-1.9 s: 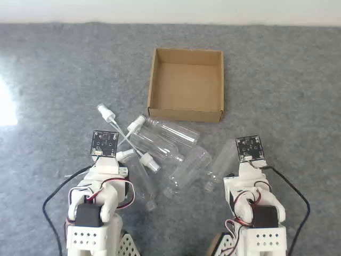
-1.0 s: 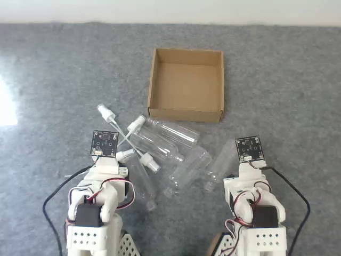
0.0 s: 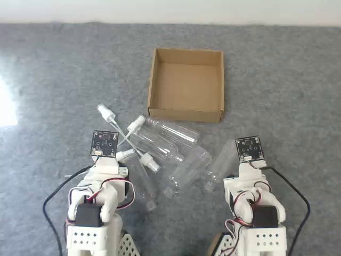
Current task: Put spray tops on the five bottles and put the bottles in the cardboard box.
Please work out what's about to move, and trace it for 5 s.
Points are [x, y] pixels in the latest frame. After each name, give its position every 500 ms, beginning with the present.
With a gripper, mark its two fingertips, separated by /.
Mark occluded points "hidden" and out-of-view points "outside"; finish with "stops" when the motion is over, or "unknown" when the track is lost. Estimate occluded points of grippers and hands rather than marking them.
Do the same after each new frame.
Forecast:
clear plastic bottle: [222, 165] [222, 165] [222, 165] [222, 165] [222, 165] [222, 165] [222, 165] [222, 165] [225, 167] [227, 171] [227, 173]
right gripper: [237, 180]/[242, 180] [237, 180]/[242, 180] [237, 180]/[242, 180] [244, 169]/[249, 169] [250, 159]/[256, 157] [257, 148]/[263, 146] [241, 148]/[247, 146] [226, 148]/[231, 146] [227, 151]/[233, 149] [238, 159]/[243, 156] [239, 166]/[244, 162]

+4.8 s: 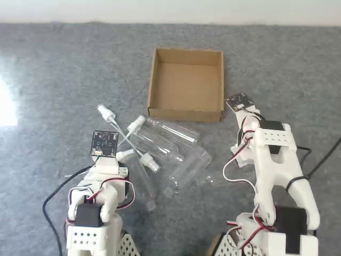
clear plastic bottle: [227, 173] [227, 173] [227, 173] [227, 173] [227, 173] hidden hidden hidden [242, 172] [248, 167] hidden
right gripper: [242, 164]/[247, 161] [235, 168]/[239, 164] [227, 172]/[231, 168] [221, 174]/[225, 170] [217, 175]/[220, 171] [220, 179]/[224, 174] [222, 180]/[225, 175] [231, 178]/[234, 173] [241, 175]/[245, 171] [246, 165]/[250, 162] [241, 167]/[245, 164]

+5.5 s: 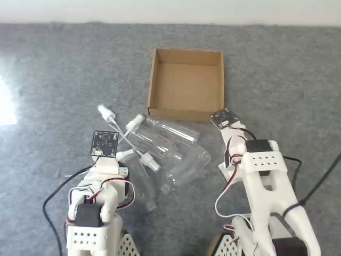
right gripper: [236, 170]/[241, 166] [238, 170]/[243, 166] [237, 166]/[244, 160] [237, 166]/[250, 156] [236, 170]/[256, 154] [236, 169]/[256, 153] [237, 168]/[256, 153] [235, 170]/[256, 153] [234, 171]/[257, 152] [232, 173]/[252, 156] [229, 177]/[247, 159]

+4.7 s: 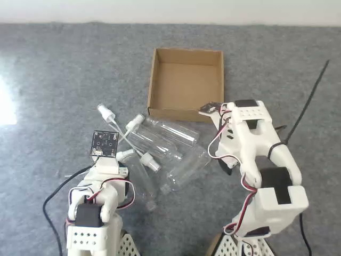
clear plastic bottle: hidden hidden hidden hidden hidden hidden [240, 155] [236, 148] [232, 138] [231, 137] [231, 142]
right gripper: [230, 175]/[248, 158] [229, 178]/[247, 159] [230, 173]/[251, 155] [231, 169]/[253, 153] [233, 171]/[256, 158] [229, 164]/[255, 156] [223, 152]/[250, 146] [220, 139]/[247, 135] [218, 127]/[245, 125] [216, 126]/[244, 125] [217, 130]/[244, 131]

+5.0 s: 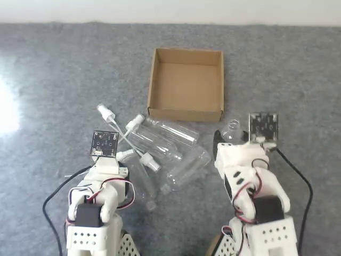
clear plastic bottle: [139, 181] [139, 181] [139, 181] [139, 181] [139, 181] [139, 181] [139, 181] [139, 181] [139, 182] [141, 184] [143, 186]
left gripper: [109, 172]/[114, 172] [109, 172]/[114, 172] [108, 171]/[114, 171] [107, 167]/[112, 168] [96, 159]/[101, 161] [95, 159]/[100, 161] [90, 156]/[95, 158] [95, 151]/[100, 153] [100, 152]/[108, 157] [104, 153]/[116, 161] [108, 152]/[121, 163]

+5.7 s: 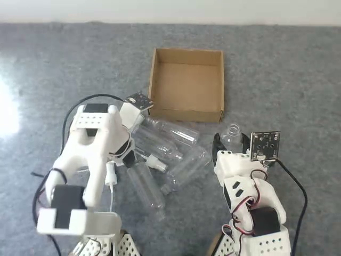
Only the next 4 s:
white spray top with tube: [110, 162] [115, 169] [116, 170] [113, 172] [109, 167] [83, 166] [56, 165] [46, 166] [48, 169]
left gripper: [114, 151]/[129, 166] [116, 152]/[126, 166] [118, 156]/[125, 167] [117, 162]/[125, 171] [111, 158]/[119, 167] [86, 159]/[93, 168] [60, 160]/[68, 170] [51, 162]/[59, 172] [53, 164]/[62, 175]

